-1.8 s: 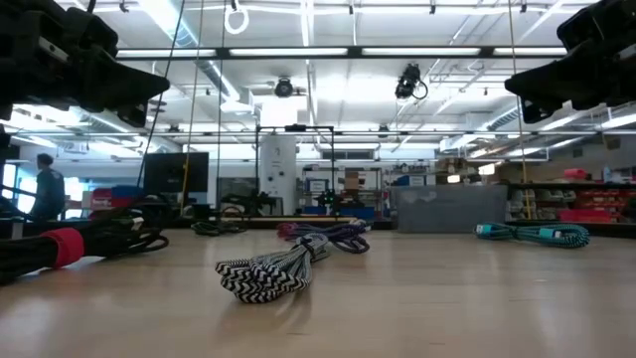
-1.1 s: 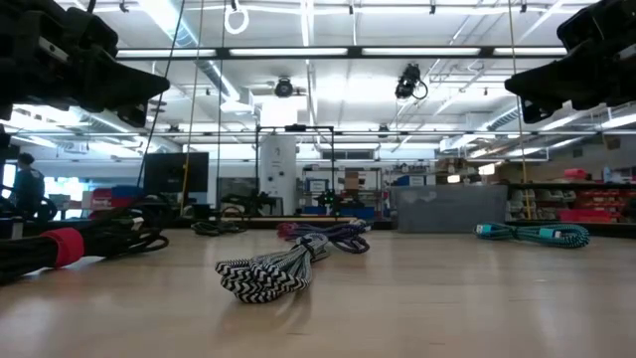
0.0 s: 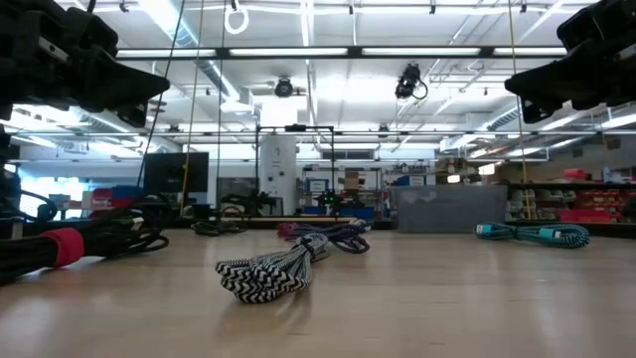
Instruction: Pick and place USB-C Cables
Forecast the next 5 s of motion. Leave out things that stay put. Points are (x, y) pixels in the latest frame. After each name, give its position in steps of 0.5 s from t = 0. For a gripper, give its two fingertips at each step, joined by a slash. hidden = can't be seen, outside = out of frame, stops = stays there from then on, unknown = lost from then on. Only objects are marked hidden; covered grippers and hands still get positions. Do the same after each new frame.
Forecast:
robot's left gripper: (169, 87)/(168, 86) (169, 87)/(168, 86) (169, 86)/(168, 84) (179, 95)/(178, 94) (184, 74)/(184, 72) stops
robot's right gripper: (510, 84)/(504, 88) (510, 84)/(504, 88) (510, 84)/(504, 88) (510, 84)/(504, 88) outside outside (488, 32)/(488, 47) (520, 86)/(525, 103) (573, 138)/(579, 151) (568, 193)/(576, 199) (542, 220)/(563, 224)

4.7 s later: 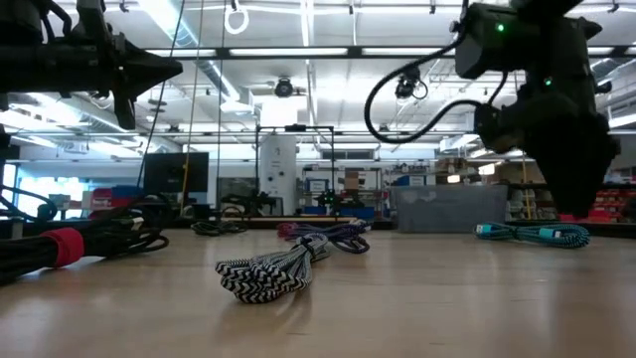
teal braided cable: (533, 235) (533, 235) (533, 235) (533, 235) (533, 235) (533, 234) (512, 215) (414, 113) (370, 14) (376, 4) hidden
robot's left gripper: (184, 71)/(184, 69) (184, 72)/(184, 70) (184, 72)/(184, 71) (184, 72)/(184, 70) (184, 72)/(184, 70) (184, 72)/(184, 70) (184, 72)/(184, 70) (185, 90)/(185, 90) (240, 38)/(240, 31) (335, 0)/outside outside
robot's right gripper: (566, 215)/(582, 219) (537, 219)/(559, 224) (518, 219)/(548, 223) (557, 222)/(588, 225) (549, 233)/(583, 239) (549, 238)/(571, 241) (563, 240)/(565, 240) (440, 113)/(441, 115) (382, 12)/(382, 15) outside/(384, 2) outside

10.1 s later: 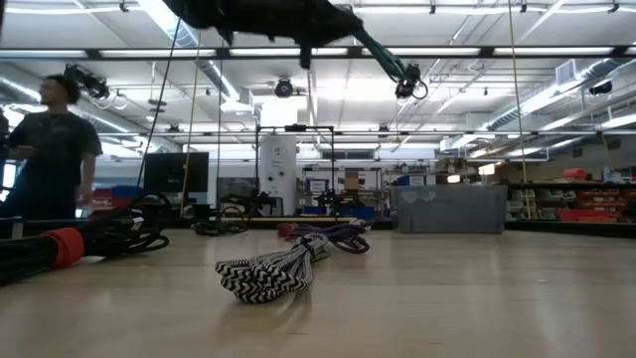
teal braided cable: (376, 52) (435, 63) (452, 79) (445, 105) (448, 117) (443, 135) (434, 155) (429, 167) hidden hidden hidden
robot's left gripper: (364, 31)/(365, 28) (425, 42)/(426, 40) (436, 65)/(437, 63) (427, 86)/(429, 84) (428, 96)/(431, 94) (429, 130)/(431, 128) (432, 137)/(435, 135) (433, 136)/(440, 131) (437, 118)/(442, 111) (389, 39)/(389, 38) outside

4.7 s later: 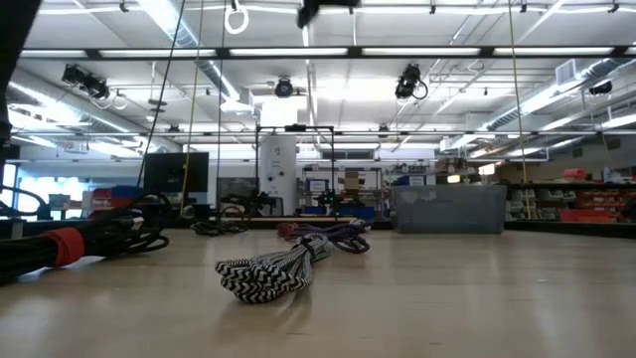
purple braided cable: (330, 237) (330, 237) (330, 237) (330, 237) (330, 237) (330, 237) (332, 238) (334, 239) (335, 239) (335, 239) (344, 229)
robot's left gripper: (356, 0)/(356, 0) outside outside outside outside outside outside stops
robot's right gripper: outside outside (367, 45)/(370, 68) (332, 127)/(343, 147) (312, 190)/(331, 206) (318, 197)/(336, 211) (310, 219)/(329, 232) (284, 172)/(302, 192) (331, 184)/(347, 192) (316, 211)/(340, 219) (327, 248)/(345, 251)

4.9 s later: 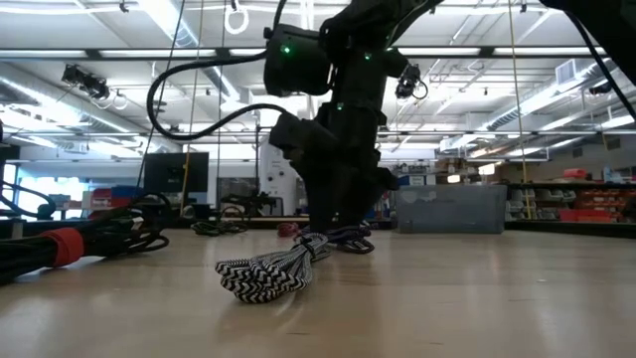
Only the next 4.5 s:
purple braided cable: (335, 239) (380, 189) (426, 139) (453, 119) (450, 144) (441, 171) (441, 184) hidden hidden hidden
robot's left gripper: outside outside outside outside outside outside outside outside outside (230, 19)/(239, 19)
robot's right gripper: (322, 245)/(344, 249) (349, 212)/(351, 212) (415, 105)/(416, 105) (453, 119)/(453, 119) (453, 146)/(453, 147) (441, 178)/(440, 178) (444, 186)/(444, 186) (447, 191)/(447, 192) (446, 186)/(446, 189) (411, 80)/(411, 84)

